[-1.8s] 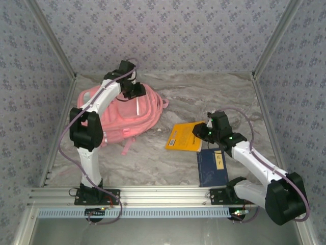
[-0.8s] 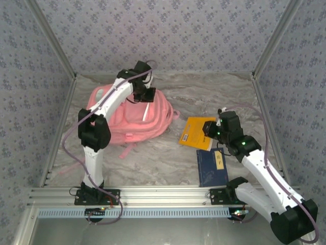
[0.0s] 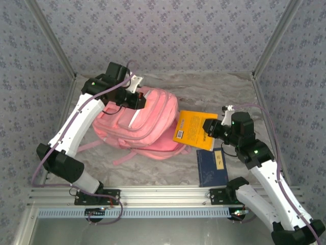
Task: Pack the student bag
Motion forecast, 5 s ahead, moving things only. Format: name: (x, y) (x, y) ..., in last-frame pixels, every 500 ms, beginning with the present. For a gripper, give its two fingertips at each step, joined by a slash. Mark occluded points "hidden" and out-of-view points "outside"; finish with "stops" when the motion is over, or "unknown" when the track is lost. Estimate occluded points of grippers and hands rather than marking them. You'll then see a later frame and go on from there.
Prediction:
pink backpack: (140, 124) (141, 120) (146, 120) (146, 119) (144, 116) (140, 113) (137, 112) (136, 115) stops
yellow book: (196, 130) (185, 124) (171, 120) hidden hidden hidden hidden hidden hidden hidden hidden
dark blue book: (212, 167) (212, 167) (212, 167) (212, 167) (212, 167) (212, 167) (211, 168) (208, 168) (201, 166) (194, 165) (194, 165)
robot's left gripper: (145, 105)/(145, 105) (144, 98)/(144, 98) (147, 94)/(147, 94) (146, 91)/(146, 91) (142, 88)/(142, 88) (134, 87)/(134, 87) (139, 90)/(139, 90) (138, 95)/(144, 93) (144, 106)/(154, 106) (168, 145)/(175, 147) (178, 166)/(179, 167)
robot's right gripper: (204, 122)/(205, 122) (194, 117)/(195, 118) (172, 113)/(173, 114) (144, 107)/(149, 110) (146, 106)/(158, 110) (175, 111)/(189, 116) (209, 144)/(225, 153) (207, 153)/(220, 163) (200, 150)/(212, 159) (190, 143)/(202, 152) (193, 146)/(207, 154)

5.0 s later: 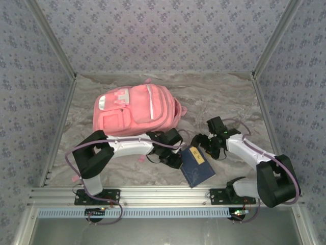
dark blue book: (194, 165) (194, 165) (194, 163) (195, 161) (194, 160) (194, 160) (193, 160) (191, 158) (188, 150) (181, 136) (176, 126)
robot's left gripper: (177, 166)/(179, 167) (177, 167)/(178, 167) (177, 164)/(178, 164) (177, 164)/(178, 164) (175, 162)/(176, 162) (175, 162)/(176, 162) (175, 161)/(176, 162) (172, 157)/(173, 157) (162, 139)/(170, 140) (155, 129)/(166, 129) (164, 124)/(172, 123)
robot's right gripper: (193, 146)/(207, 154) (193, 150)/(206, 158) (196, 151)/(205, 156) (199, 151)/(202, 152) (195, 150)/(202, 153) (192, 152)/(199, 155) (185, 150)/(192, 153) (193, 153)/(195, 155) (196, 149)/(196, 149) (190, 133)/(190, 133) (186, 122)/(186, 122)

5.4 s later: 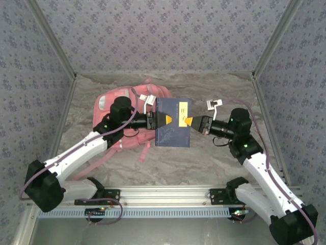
pink backpack: (136, 115) (136, 115) (136, 115) (136, 115) (136, 115) (136, 115) (136, 115) (136, 116) (137, 116) (145, 120) (155, 123)
dark blue book: (173, 122) (168, 113) (164, 104) (159, 95) (159, 96) (160, 96) (196, 99) (199, 111) (202, 123) (209, 127) (210, 128)
robot's left gripper: (170, 120)/(172, 120) (166, 115)/(167, 115) (155, 98)/(155, 98) (155, 95)/(155, 95) (155, 97)/(156, 96) (156, 98)/(156, 96) (152, 103)/(160, 100) (148, 102)/(155, 101) (153, 100)/(158, 99) (159, 102)/(159, 102) (173, 108)/(173, 108)
robot's right gripper: (186, 120)/(186, 120) (189, 117)/(198, 120) (182, 109)/(184, 116) (174, 102)/(174, 108) (173, 97)/(172, 100) (174, 98)/(174, 99) (207, 102)/(208, 102) (214, 122)/(215, 123) (212, 123)/(212, 124) (216, 124)/(216, 125) (219, 128)/(220, 129)

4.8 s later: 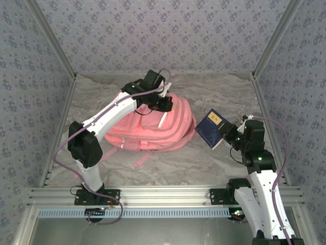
pink backpack: (151, 122) (161, 124) (160, 123) (159, 121) (159, 119) (156, 115) (158, 118) (163, 126) (161, 124) (157, 116) (156, 116)
dark blue book: (213, 129) (205, 128) (188, 126) (171, 126) hidden hidden hidden hidden hidden hidden hidden
robot's left gripper: (171, 108)/(171, 108) (155, 93)/(155, 93) (158, 91)/(158, 91) (159, 88)/(159, 88) (158, 87)/(158, 87) (156, 84)/(156, 84) (158, 87)/(158, 87) (176, 110)/(176, 110) (177, 108)/(177, 108) (173, 103)/(173, 103) (142, 98)/(148, 94)
robot's right gripper: (221, 127)/(222, 128) (214, 127)/(215, 127) (197, 121)/(198, 122) (179, 123)/(180, 123) (155, 111)/(157, 113) (156, 104)/(167, 111) (188, 111)/(198, 117) (212, 125)/(221, 130) (193, 128)/(201, 129) (168, 144)/(176, 142) (161, 145)/(171, 143)

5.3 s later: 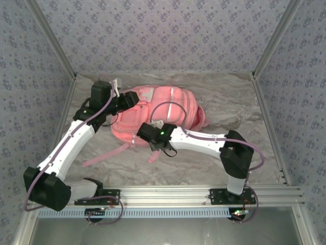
robot's left gripper: (131, 100)/(138, 97) (131, 103)/(137, 100) (131, 103)/(137, 99) (131, 103)/(137, 99) (130, 103)/(136, 99) (127, 128)/(136, 119) (137, 137)/(142, 128) (134, 130)/(135, 128) (130, 127)/(130, 127) (131, 128)/(131, 128) (134, 127)/(134, 127)
robot's right gripper: (157, 143)/(166, 141) (159, 147)/(167, 144) (160, 148)/(167, 145) (164, 145)/(164, 144) (171, 146)/(171, 146) (173, 146)/(173, 146) (170, 145)/(171, 145) (171, 144)/(171, 144) (172, 145)/(174, 145) (159, 149)/(170, 148) (160, 150)/(168, 150)

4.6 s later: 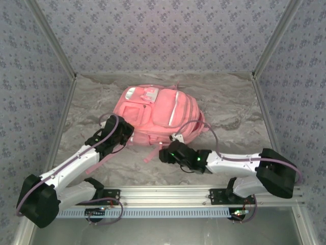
pink backpack: (158, 116) (158, 116) (158, 115) (158, 115) (158, 115) (157, 114) (156, 112) (155, 110) stops
robot's left gripper: (132, 128)/(132, 128) (134, 127)/(134, 127) (135, 127)/(135, 127) (134, 126)/(134, 126) (131, 125)/(131, 125) (130, 124)/(130, 124) (127, 115)/(130, 113) (120, 117)/(126, 108) (124, 134)/(128, 125) (127, 138)/(131, 130) (130, 130)/(131, 127)
robot's right gripper: (161, 152)/(171, 151) (160, 149)/(167, 149) (159, 147)/(163, 148) (161, 146)/(161, 146) (168, 147)/(169, 147) (180, 144)/(180, 144) (174, 145)/(174, 145) (149, 145)/(149, 145) (142, 145)/(142, 145) stops

